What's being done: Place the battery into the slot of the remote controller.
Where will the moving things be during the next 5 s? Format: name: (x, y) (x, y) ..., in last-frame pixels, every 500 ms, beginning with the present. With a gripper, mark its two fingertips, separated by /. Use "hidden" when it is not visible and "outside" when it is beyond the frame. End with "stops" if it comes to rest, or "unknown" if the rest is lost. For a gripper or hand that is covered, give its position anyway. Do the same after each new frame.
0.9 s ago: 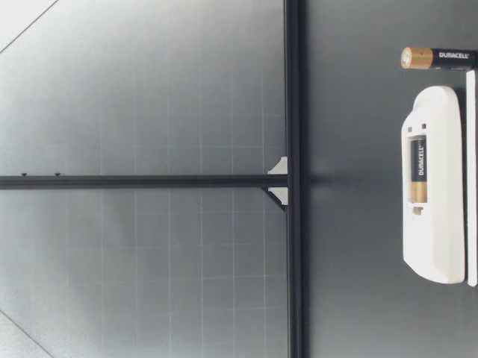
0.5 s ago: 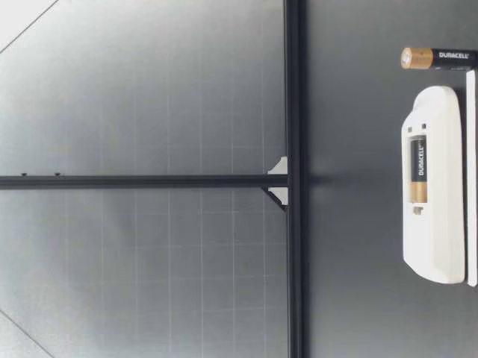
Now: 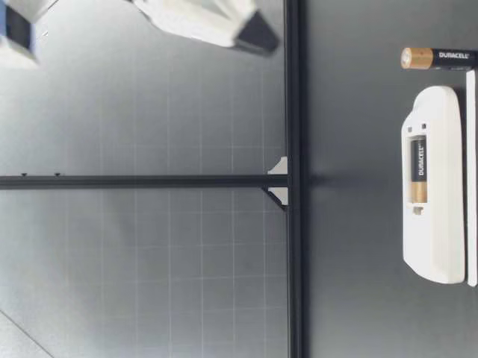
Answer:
black and copper Duracell battery: (440, 59) (440, 59) (440, 59) (440, 59) (440, 59) (358, 103) (321, 124) (354, 136) (383, 146) (397, 151) (410, 162)
robot's left gripper: outside outside outside outside outside outside (343, 285)/(343, 285) (383, 262)/(383, 262) (411, 261)/(411, 261) stops
robot's right gripper: (268, 36)/(268, 36) (361, 38)/(333, 54) (406, 43)/(370, 60) (440, 40)/(399, 57) (424, 50)/(409, 56) (345, 86)/(336, 90) (313, 103)/(306, 105) (352, 118)/(344, 119) (378, 130)/(368, 130) (394, 132)/(384, 132) (409, 136)/(398, 136)

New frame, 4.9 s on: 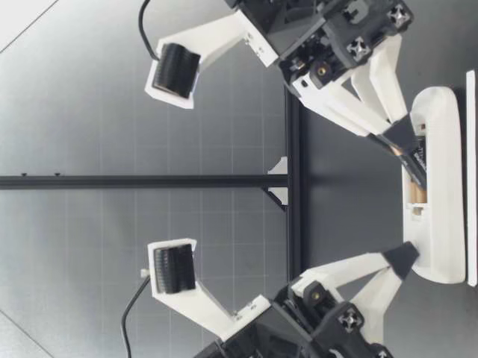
black and copper Duracell battery: (409, 162) (414, 162) (417, 160) (417, 160) (417, 160) (419, 166) (421, 168) stops
robot's left gripper: (412, 262)/(412, 262) (412, 262)/(412, 262) (412, 262)/(412, 262) (413, 262)/(413, 262) (414, 259)/(414, 259) (414, 259)/(414, 259) (414, 258)/(414, 258) (401, 240)/(401, 240) (387, 171)/(387, 171) (419, 160)/(419, 160) (323, 172)/(323, 172)
robot's right gripper: (408, 137)/(397, 136) (416, 145)/(388, 144) (332, 136)/(335, 119) (357, 94)/(359, 92) (384, 116)/(385, 115) (395, 124)/(396, 122) (413, 124)/(413, 123) (380, 88)/(380, 87) (334, 68)/(334, 68) (338, 67)/(338, 66) (280, 89)/(280, 88)

